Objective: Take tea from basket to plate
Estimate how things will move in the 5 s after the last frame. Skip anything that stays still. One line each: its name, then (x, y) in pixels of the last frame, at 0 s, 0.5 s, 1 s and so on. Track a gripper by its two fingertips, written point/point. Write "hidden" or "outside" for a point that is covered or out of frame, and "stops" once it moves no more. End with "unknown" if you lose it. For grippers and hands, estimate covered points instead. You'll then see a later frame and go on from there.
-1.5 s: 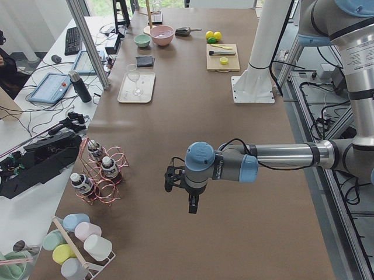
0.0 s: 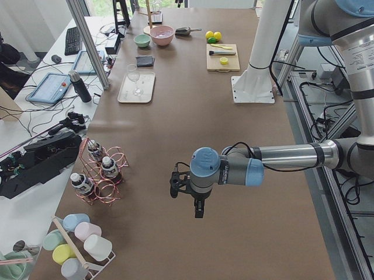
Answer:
copper wire basket: (102, 174) (102, 174) (102, 174) (102, 174) (102, 174) (102, 174) (102, 174) (102, 174) (102, 175) (111, 172) (139, 151)
tea bottle with white cap: (97, 153) (97, 153) (97, 153) (97, 153) (97, 153) (97, 153) (97, 153) (97, 153) (98, 153) (106, 149) (132, 129)
tea bottle with white cap: (85, 186) (85, 186) (85, 186) (85, 186) (85, 186) (85, 186) (85, 186) (84, 186) (84, 186) (93, 181) (121, 158)
tea bottle with white cap: (111, 170) (111, 170) (111, 170) (111, 170) (111, 170) (111, 170) (111, 170) (111, 171) (111, 171) (119, 166) (145, 145)
robot's left gripper: (198, 213)/(198, 191) (194, 214)/(194, 192) (166, 205)/(158, 184) (123, 182)/(106, 166) (105, 163)/(85, 151) (97, 146)/(77, 136) (95, 149)/(76, 140) (93, 154)/(78, 148) (85, 153)/(80, 151) (90, 146)/(85, 143) (129, 119)/(124, 116)
robot's right gripper: (177, 10)/(174, 6) (174, 12)/(167, 8) (171, 14)/(163, 11) (173, 20)/(163, 18) (176, 28)/(165, 27) (182, 30)/(169, 29) (180, 32)/(167, 31) (182, 33)/(169, 32) (183, 37)/(170, 36) (184, 39)/(170, 38) (190, 42)/(176, 42)

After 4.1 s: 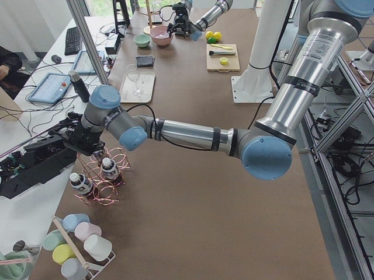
copper wire basket: (102, 175) (114, 171) (148, 143) (168, 120) (175, 105) (182, 89) (186, 82) (189, 83) (189, 82) stops
tea bottle with white cap: (98, 153) (108, 148) (141, 121) (161, 100) (168, 87) (175, 73) (180, 67) (181, 69) (181, 68) stops
tea bottle with white cap: (84, 186) (96, 179) (130, 150) (152, 127) (162, 110) (172, 94) (178, 86) (181, 87) (181, 85) (177, 82) (178, 84)
tea bottle with white cap: (111, 171) (122, 165) (154, 137) (174, 115) (181, 100) (188, 84) (193, 76) (195, 76) (195, 75) stops
robot's left gripper: (84, 152)/(78, 149) (99, 141)/(94, 139) (139, 108)/(134, 105) (169, 71)/(165, 69) (186, 62)/(183, 60) (188, 52)/(185, 51) (187, 53)/(184, 52) (186, 54)/(182, 53) (186, 51)/(183, 50) (186, 49)/(183, 48) (185, 53)/(181, 52)
robot's right gripper: (183, 37)/(170, 37) (184, 39)/(171, 39) (191, 41)/(177, 42) (193, 39)/(180, 38) (193, 39)/(180, 37) (193, 39)/(180, 37) (193, 39)/(180, 37) (193, 39)/(180, 37) (191, 41)/(178, 39) (189, 49)/(176, 48) (191, 54)/(177, 53)

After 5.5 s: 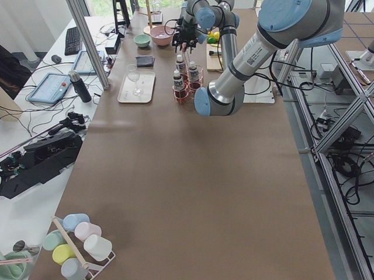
copper wire basket: (188, 82) (188, 81) (188, 81) (188, 81) (188, 81) (188, 81) (188, 81) (187, 79) (185, 79) (181, 81) (160, 101)
tea bottle with white cap: (182, 68) (181, 67) (181, 67) (181, 67) (182, 65) (182, 63) (183, 60) (178, 49) (165, 40) (146, 33) (136, 40)
tea bottle with white cap: (179, 85) (179, 85) (179, 85) (179, 85) (179, 85) (179, 85) (179, 85) (179, 84) (176, 85) (172, 88) (148, 110)
tea bottle with white cap: (194, 75) (194, 75) (194, 75) (194, 75) (194, 75) (194, 74) (194, 74) (193, 73) (191, 74) (187, 76) (166, 97)
robot's left gripper: (184, 52)/(181, 51) (184, 52)/(181, 51) (184, 51)/(181, 50) (184, 51)/(181, 50) (184, 51)/(181, 50) (185, 51)/(181, 50) (185, 51)/(181, 50) (185, 51)/(181, 50) (184, 50)/(180, 49) (178, 51)/(174, 50) (161, 69)/(157, 67)
robot's right gripper: (190, 54)/(176, 53) (185, 56)/(171, 54) (183, 58)/(170, 56) (182, 59)/(174, 58) (181, 59)/(176, 59) (181, 58)/(176, 58) (183, 51)/(178, 51) (180, 35)/(175, 35) (166, 16)/(161, 15) (145, 13)/(140, 12) (125, 24)/(121, 22)

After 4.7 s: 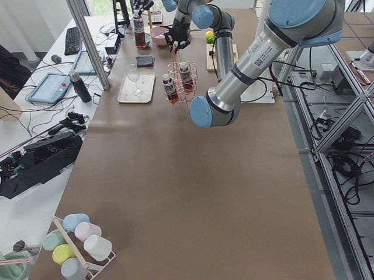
copper wire basket: (180, 81) (149, 112) (118, 144) (110, 158) (106, 168) (103, 172) (100, 176) stops
tea bottle with white cap: (139, 31) (135, 45) (130, 59) (133, 65) (137, 68) stops
tea bottle with white cap: (170, 89) (136, 122) (103, 156) (95, 172) (93, 183) (87, 187) (81, 191) stops
tea bottle with white cap: (186, 77) (156, 108) (125, 140) (117, 154) (115, 163) (112, 168) (109, 173) stops
robot's left gripper: (173, 56)/(170, 54) (149, 77)/(145, 75) (108, 115)/(102, 114) (87, 148)/(81, 147) (84, 151)/(78, 150) (93, 148)/(77, 144) (100, 146)/(78, 138) (125, 160)/(108, 147) (161, 183)/(151, 164) (178, 188)/(174, 168) (186, 187)/(187, 167)
robot's right gripper: (136, 15)/(132, 14) (123, 31)/(119, 29) (125, 49)/(122, 47) (131, 55)/(128, 53) (135, 56)/(131, 54) (136, 57)/(133, 55) (141, 58)/(134, 54) (142, 51)/(134, 46) (156, 44)/(145, 40) (171, 38)/(162, 38) (178, 29)/(171, 28)

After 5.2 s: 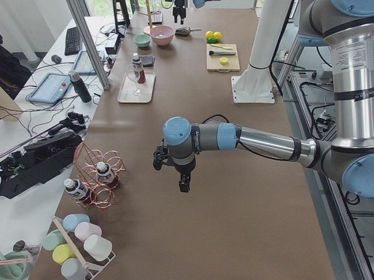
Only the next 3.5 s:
robot's left gripper: (187, 190)/(191, 170) (187, 198)/(190, 177) (188, 204)/(190, 182) (190, 208)/(191, 185) stops
robot's right gripper: (182, 25)/(177, 23) (191, 18)/(189, 16) (194, 16)/(195, 12) (186, 11)/(188, 6) stops

